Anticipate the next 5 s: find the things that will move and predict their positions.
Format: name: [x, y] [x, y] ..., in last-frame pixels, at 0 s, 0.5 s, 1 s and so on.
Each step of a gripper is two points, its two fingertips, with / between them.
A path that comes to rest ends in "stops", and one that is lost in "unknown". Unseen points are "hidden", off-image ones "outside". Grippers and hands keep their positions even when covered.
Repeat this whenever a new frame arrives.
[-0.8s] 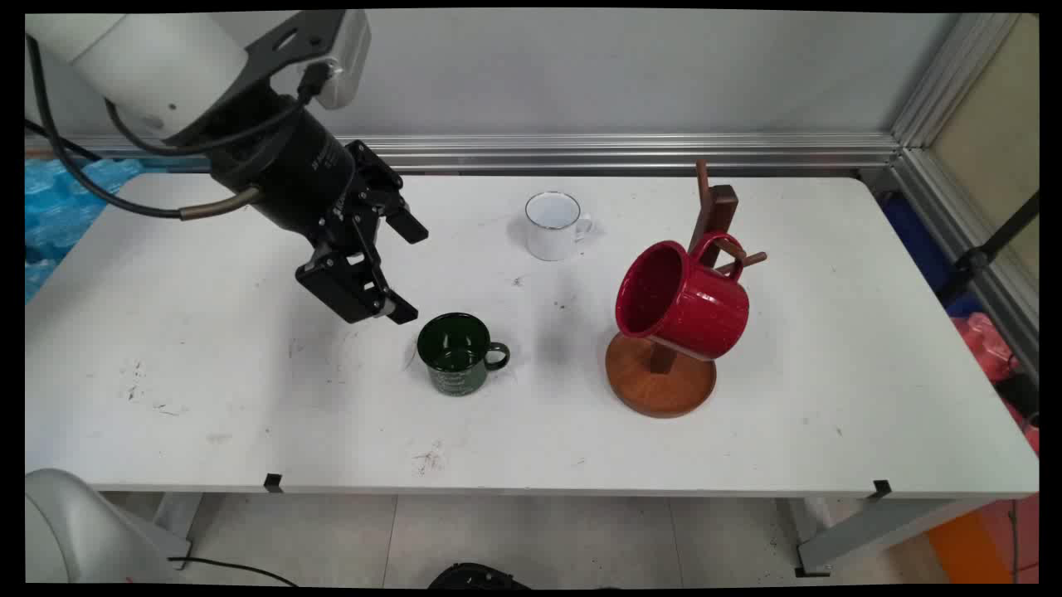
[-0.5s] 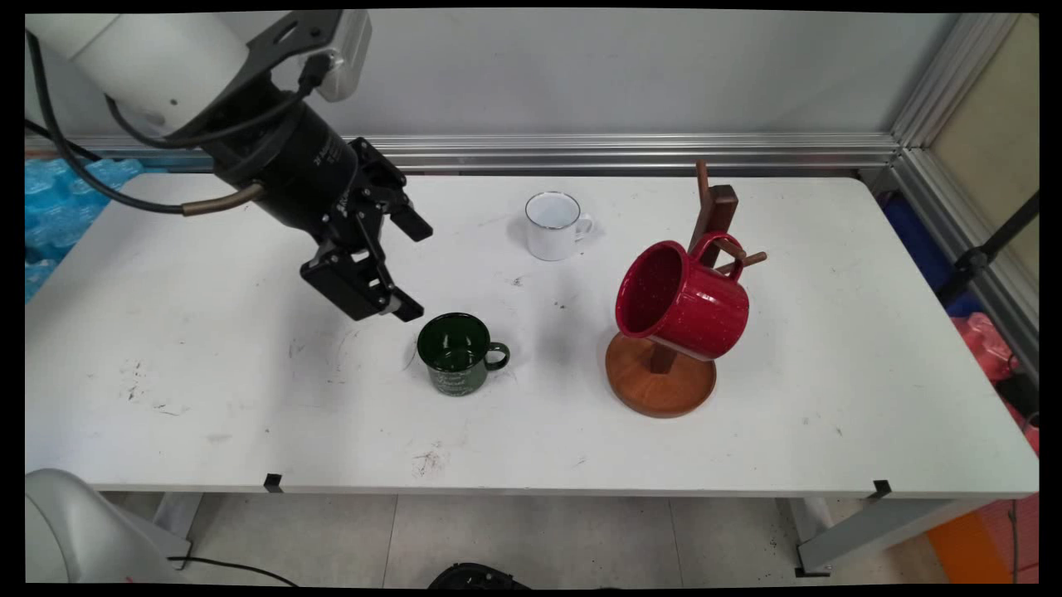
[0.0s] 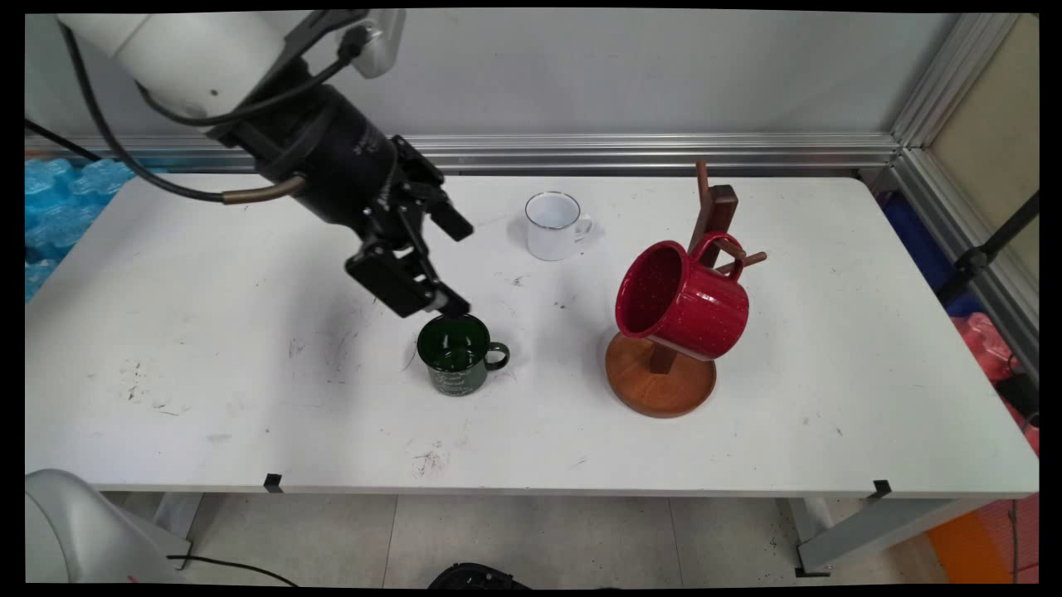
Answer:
red mug: [684, 298] [684, 298] [684, 298] [684, 298] [684, 298] [684, 298] [684, 298] [689, 299] [695, 300] [703, 308] [714, 326]
robot gripper: [460, 310]/[465, 231] [535, 315]/[528, 240] [611, 320]/[591, 250] [666, 327]/[641, 266] [702, 334]/[667, 276] [727, 343]/[687, 285] [737, 346]/[696, 290] [733, 341]/[705, 304] [727, 335]/[715, 320] [735, 345]/[723, 330] [749, 369]/[736, 352]

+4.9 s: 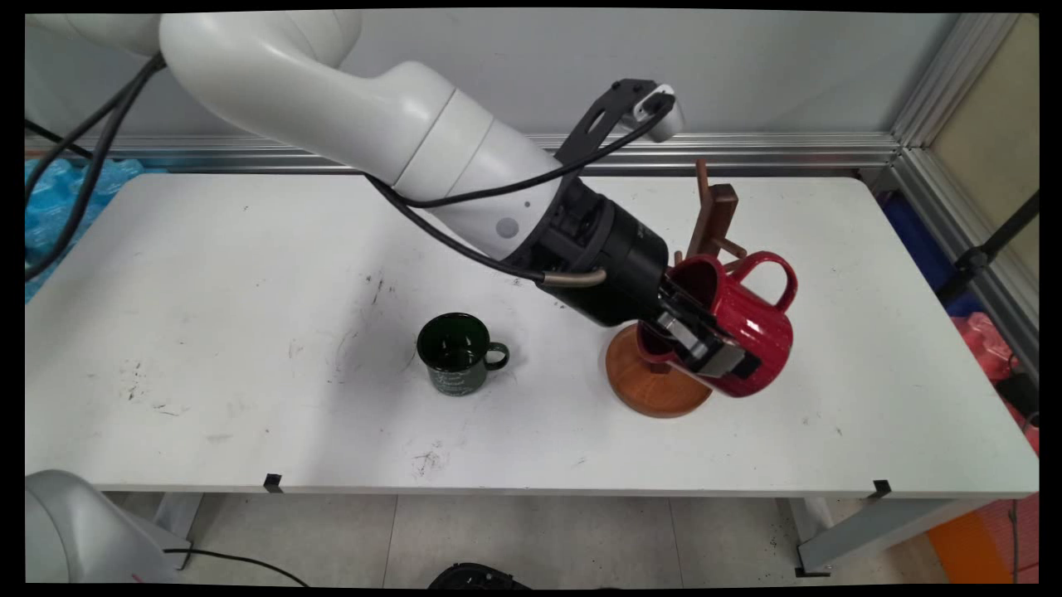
red mug: [717, 325] [698, 336] [642, 316] [582, 294] [523, 272] [495, 242] [466, 212] [462, 205] [461, 215] [466, 232] [473, 249]
robot gripper: [752, 366]/[738, 350] [728, 382]/[718, 364] [665, 363]/[658, 345] [599, 342]/[594, 324] [533, 320]/[531, 303] [500, 287]/[500, 272] [466, 254]/[470, 240] [460, 244]/[463, 231] [455, 251]/[458, 238] [458, 265]/[461, 252] [464, 279]/[466, 265]

